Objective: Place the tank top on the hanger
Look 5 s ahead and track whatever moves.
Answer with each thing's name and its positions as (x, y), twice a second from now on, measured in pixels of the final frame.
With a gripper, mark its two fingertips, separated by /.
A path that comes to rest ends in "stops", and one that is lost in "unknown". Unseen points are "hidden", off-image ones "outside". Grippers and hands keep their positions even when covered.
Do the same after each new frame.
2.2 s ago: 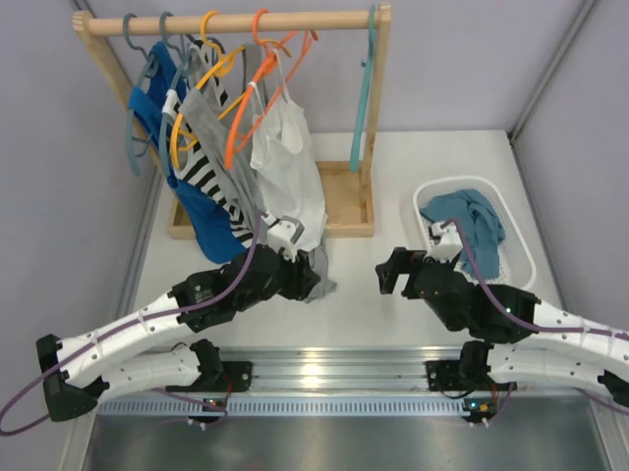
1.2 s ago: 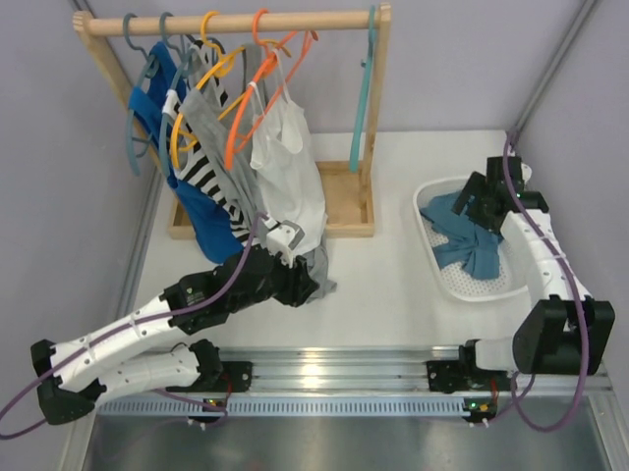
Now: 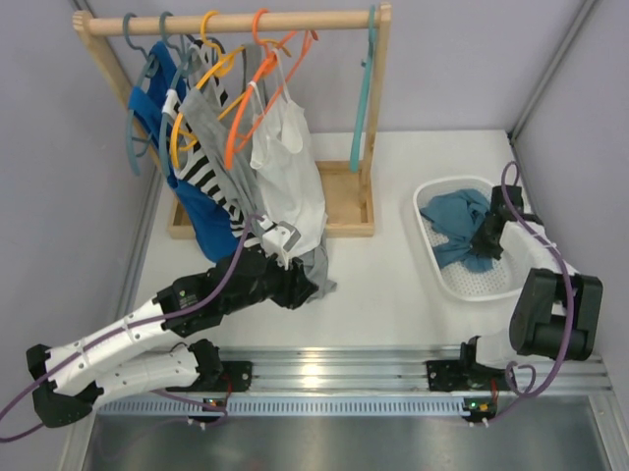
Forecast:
teal blue tank top: (463, 228) (469, 203) (479, 185) (476, 185) (469, 194) (469, 199) (467, 202) (429, 213) (391, 241) (371, 277) (354, 297)
robot's left gripper: (304, 279)/(317, 286) (305, 279)/(318, 287) (310, 274)/(324, 282) (380, 254)/(400, 268) (421, 232)/(443, 247) (434, 235)/(457, 243) (428, 241)/(428, 241) (368, 164)/(368, 164) (325, 159)/(325, 159) (323, 257)/(323, 257) (287, 260)/(287, 260)
robot's right gripper: (477, 254)/(477, 254) (508, 145)/(509, 145) (522, 78)/(523, 78) (514, 87)/(515, 87) (509, 108)/(510, 108) (507, 112)/(508, 113) (507, 114)/(508, 115) (514, 109)/(515, 109) (496, 129)/(497, 129) (420, 234)/(420, 234) (376, 273)/(377, 273)

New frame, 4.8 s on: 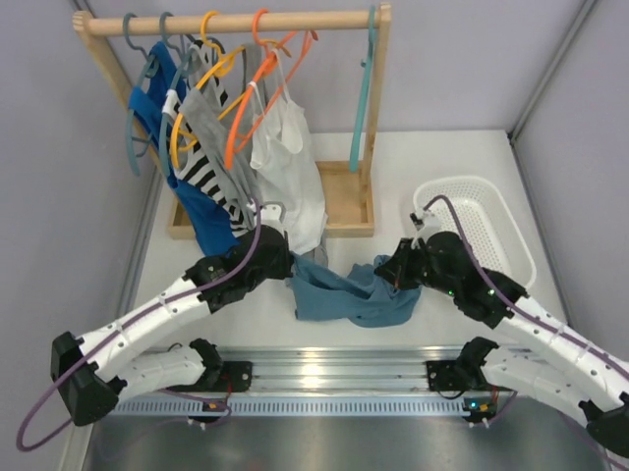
robot's left gripper: (291, 259)/(291, 259) (298, 279)/(298, 279) (301, 293)/(301, 293) (293, 279)/(306, 280) (289, 214)/(305, 219) (310, 108)/(337, 114) (328, 93)/(356, 101) (350, 110)/(376, 120) (346, 103)/(371, 112) (349, 101)/(366, 107) (350, 101)/(354, 102)
robot's right gripper: (377, 269)/(378, 269) (378, 286)/(381, 286) (377, 293)/(398, 292) (379, 287)/(405, 287) stops

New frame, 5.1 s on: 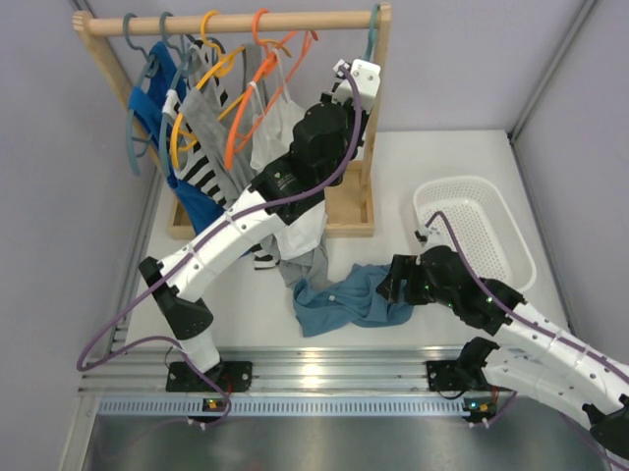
teal plastic hanger: (361, 89) (359, 85) (359, 83) (351, 81) (337, 89) (322, 114) (315, 181) (305, 254) (289, 285) (287, 296) (288, 302)
robot's left gripper: (349, 101)/(353, 102) (348, 93)/(352, 94) (350, 94)/(354, 95) (342, 94)/(346, 95) (331, 96)/(335, 97) (312, 123)/(316, 124) (296, 190)/(299, 192) (281, 256)/(284, 258) (264, 284)/(266, 286) (262, 291)/(264, 293) (263, 299)/(265, 301)
robot's right gripper: (378, 288)/(403, 288) (378, 289)/(403, 288) (378, 289)/(402, 289) (377, 289)/(402, 289) (377, 291)/(402, 291) (375, 291)/(400, 291) (380, 295)/(401, 295) (380, 304)/(393, 304) (374, 300)/(387, 299) stops

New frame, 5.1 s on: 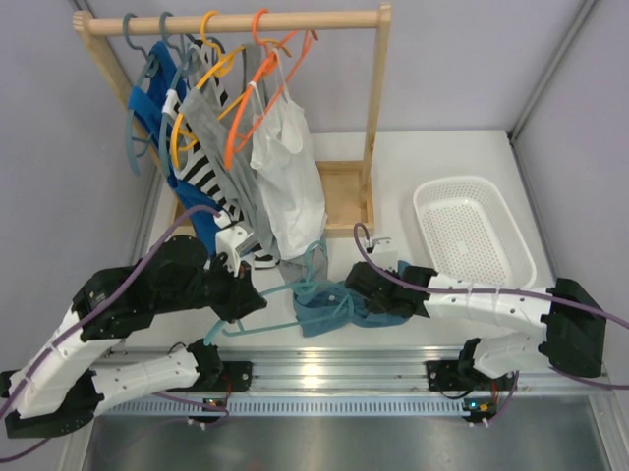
teal plastic hanger: (288, 303) (290, 301) (297, 295) (307, 296) (320, 298) (330, 299) (343, 299) (358, 299) (366, 300) stops
robot's left gripper: (263, 300)/(266, 302) (264, 299)/(267, 301) (274, 291)/(277, 293) (284, 298)/(286, 300) (293, 298)/(295, 300) (302, 299)/(304, 301) (319, 302)/(320, 304) (333, 300)/(335, 302) (341, 302)/(342, 303) stops
robot's right gripper: (370, 300)/(382, 298) (380, 301)/(381, 301) (378, 298)/(379, 298) (379, 293)/(380, 292) (380, 285)/(381, 284) (378, 281)/(379, 281) (376, 285)/(377, 285) (382, 282)/(391, 280) (379, 271)/(406, 264) (372, 270)/(393, 265) (366, 268)/(380, 265)

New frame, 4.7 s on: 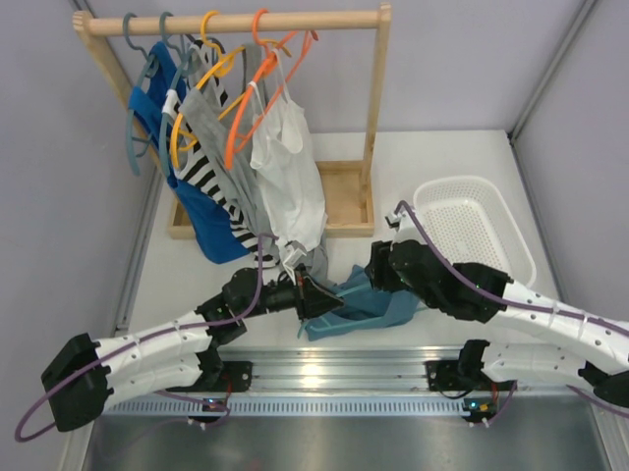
teal plastic hanger: (369, 300) (370, 300) (371, 300) (372, 300) (375, 300) (378, 301) (380, 301) (380, 301) (380, 301) (381, 298) (380, 294)
robot's left gripper: (343, 300)/(344, 302) (343, 299)/(345, 301) (340, 292)/(343, 295) (321, 280)/(330, 284) (313, 275)/(326, 280) (292, 274)/(308, 275) (304, 275)/(321, 277) (305, 288)/(322, 290) (310, 291)/(321, 292) (311, 293)/(311, 293) (304, 293)/(304, 293)
robot's right gripper: (367, 268)/(385, 263) (367, 272)/(378, 269) (378, 270)/(381, 269) (374, 265)/(377, 265) (381, 268)/(385, 267) (388, 270)/(391, 269) (388, 270)/(391, 270) (389, 271)/(392, 271) (388, 271)/(391, 270) (395, 269)/(398, 268) (398, 263)/(401, 263)

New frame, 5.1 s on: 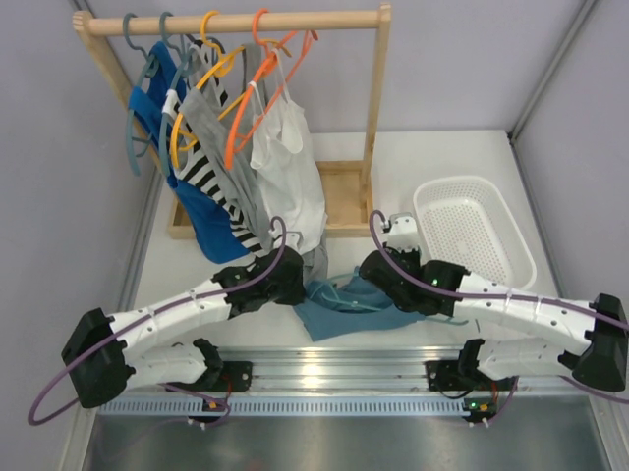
teal blue tank top: (360, 304) (358, 297) (358, 292) (358, 293) (358, 296) (358, 297) (358, 297) (359, 298) (362, 298) (367, 297) (369, 294)
teal plastic hanger: (379, 293) (370, 285) (362, 275) (355, 274) (354, 281) (354, 285) (354, 285) (355, 286) (357, 285) (362, 282) (362, 278)
robot's left gripper: (303, 294)/(303, 294) (313, 274)/(313, 274) (324, 254)/(324, 254) (315, 248)/(330, 254) (293, 250)/(309, 261) (296, 274)/(309, 287) (301, 279)/(311, 291) (315, 281)/(321, 289) (324, 286)/(329, 292) (333, 289)/(335, 293) (332, 281)/(334, 284)
robot's right gripper: (396, 263)/(399, 262) (382, 257)/(386, 257) (363, 245)/(367, 244) (354, 246)/(357, 245) (354, 250)/(358, 249) (353, 252)/(356, 250) (352, 253)/(355, 252) (352, 254)/(356, 253) (353, 256)/(356, 254) (354, 250)/(357, 248) (351, 243)/(355, 241)

